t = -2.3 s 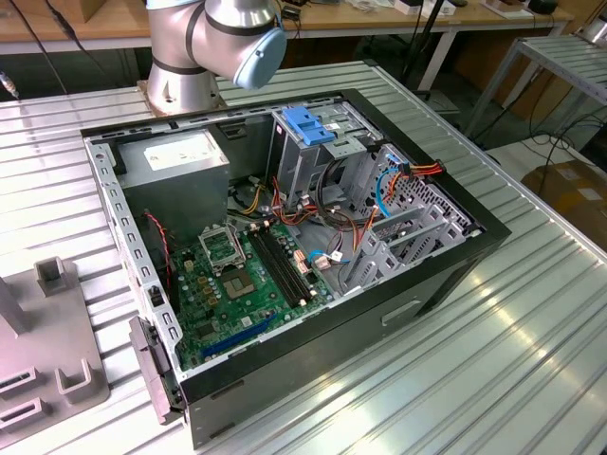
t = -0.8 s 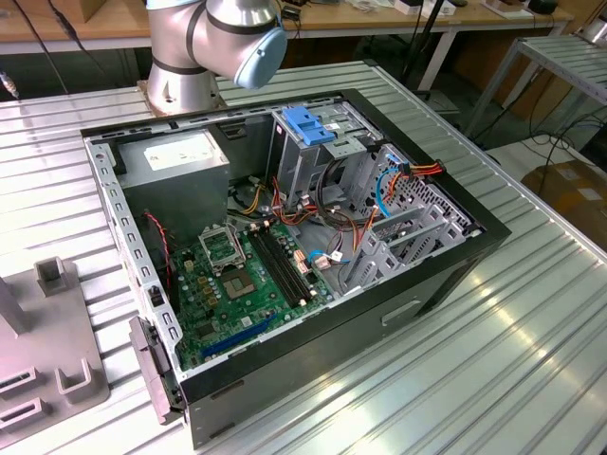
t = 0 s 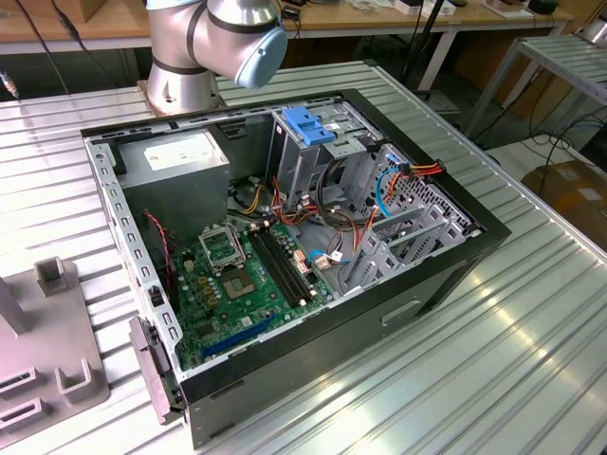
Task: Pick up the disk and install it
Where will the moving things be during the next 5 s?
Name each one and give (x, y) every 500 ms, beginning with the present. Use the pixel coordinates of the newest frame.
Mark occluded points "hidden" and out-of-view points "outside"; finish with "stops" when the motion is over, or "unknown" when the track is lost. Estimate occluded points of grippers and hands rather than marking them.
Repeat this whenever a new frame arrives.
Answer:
hard disk in blue caddy: hidden hidden hidden (2, 135) (4, 131) (6, 125) (9, 118) (12, 108) (14, 101) (15, 97) (19, 89)

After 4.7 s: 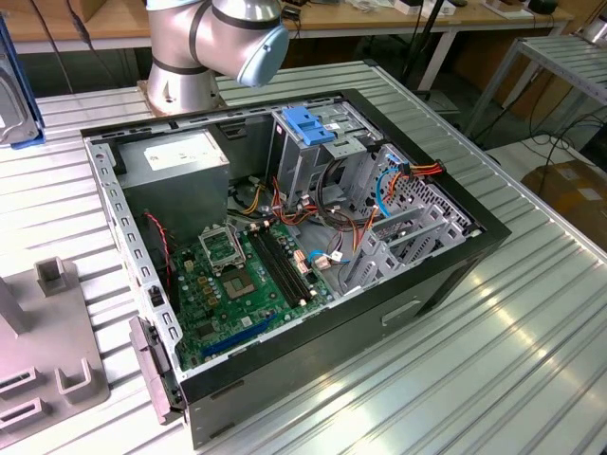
hard disk in blue caddy: (16, 95) (20, 87) (23, 82) (27, 79) (31, 77) (34, 75) (37, 74) (41, 74) (44, 73) (48, 73) (53, 72)

